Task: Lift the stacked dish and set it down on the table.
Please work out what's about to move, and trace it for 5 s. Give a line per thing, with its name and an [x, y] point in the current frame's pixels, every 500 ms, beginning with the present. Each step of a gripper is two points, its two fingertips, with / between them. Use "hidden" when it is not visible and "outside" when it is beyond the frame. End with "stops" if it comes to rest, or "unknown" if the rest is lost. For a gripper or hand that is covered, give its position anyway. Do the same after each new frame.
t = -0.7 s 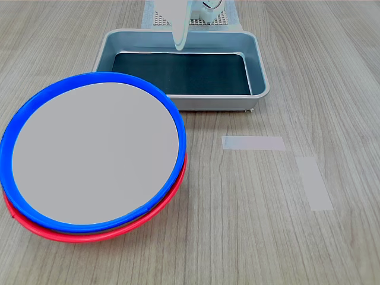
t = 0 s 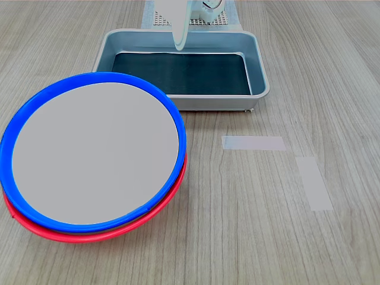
blue-rimmed white dish: [93, 153] [93, 153] [93, 153] [93, 153] [93, 153] [93, 152] [95, 147] [157, 137] [280, 126] [283, 143] [286, 160]
white robot gripper: [179, 46]/[180, 49] [180, 46]/[181, 49] [180, 45]/[182, 49] [168, 42]/[171, 47] [113, 40]/[122, 48] [97, 84]/[108, 83] [103, 86]/[110, 86] [148, 79]/[150, 80] [234, 69]/[226, 70] [237, 91]/[230, 91] [241, 113]/[234, 112]

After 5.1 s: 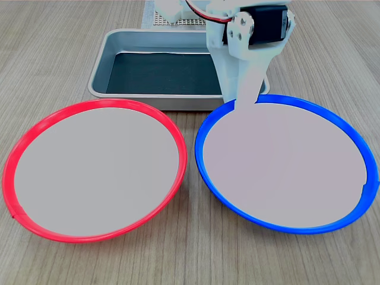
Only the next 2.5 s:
white robot gripper: [242, 118]/[235, 116] [213, 84]/[209, 85] [185, 51]/[184, 54] [169, 36]/[171, 40] [173, 45]/[175, 49] [173, 46]/[175, 50]

